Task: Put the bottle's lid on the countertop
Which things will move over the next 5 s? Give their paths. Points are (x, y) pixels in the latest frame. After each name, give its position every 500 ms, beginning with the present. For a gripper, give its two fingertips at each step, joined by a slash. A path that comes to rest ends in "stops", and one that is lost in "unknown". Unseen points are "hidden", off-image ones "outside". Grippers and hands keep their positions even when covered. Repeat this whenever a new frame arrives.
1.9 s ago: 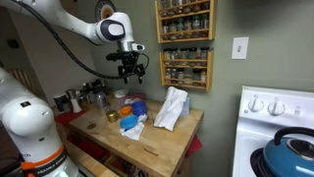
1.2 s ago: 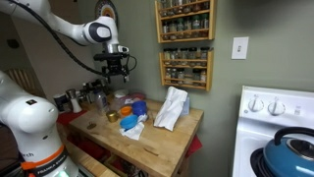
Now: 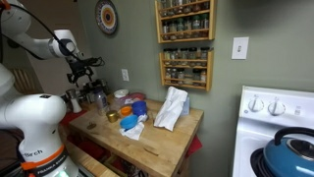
gripper: (91, 81)/(79, 87) (98, 84)/(89, 91) (104, 86)/(95, 93) (105, 87)/(96, 94) (105, 87)/(96, 94) (105, 88)/(98, 94) (105, 88)/(96, 94) (103, 88)/(94, 95) stops

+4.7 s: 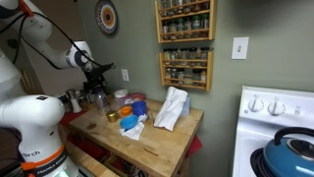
dark blue bottle lid: (98, 90) (98, 90) (98, 90) (98, 88) (98, 85) (98, 83) (92, 87) (82, 93) (78, 97) (76, 101) (73, 105)
gripper: (103, 88)/(94, 94) (102, 88)/(95, 94) (102, 87)/(95, 92) (103, 87)/(96, 91) (103, 83)/(95, 87) (103, 81)/(93, 84) (101, 82)/(91, 85) (88, 91)/(78, 93) (81, 98)/(70, 99) (81, 98)/(70, 99) (79, 106)/(69, 106)

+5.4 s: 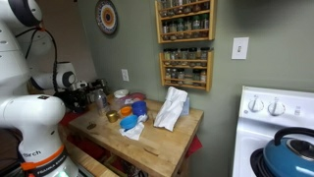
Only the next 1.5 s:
dark blue bottle lid: (79, 111) (85, 116) (87, 117) (87, 117)
gripper: (84, 110)/(75, 109) (88, 115)/(80, 114) (88, 110)/(77, 110) (84, 100)/(70, 103)

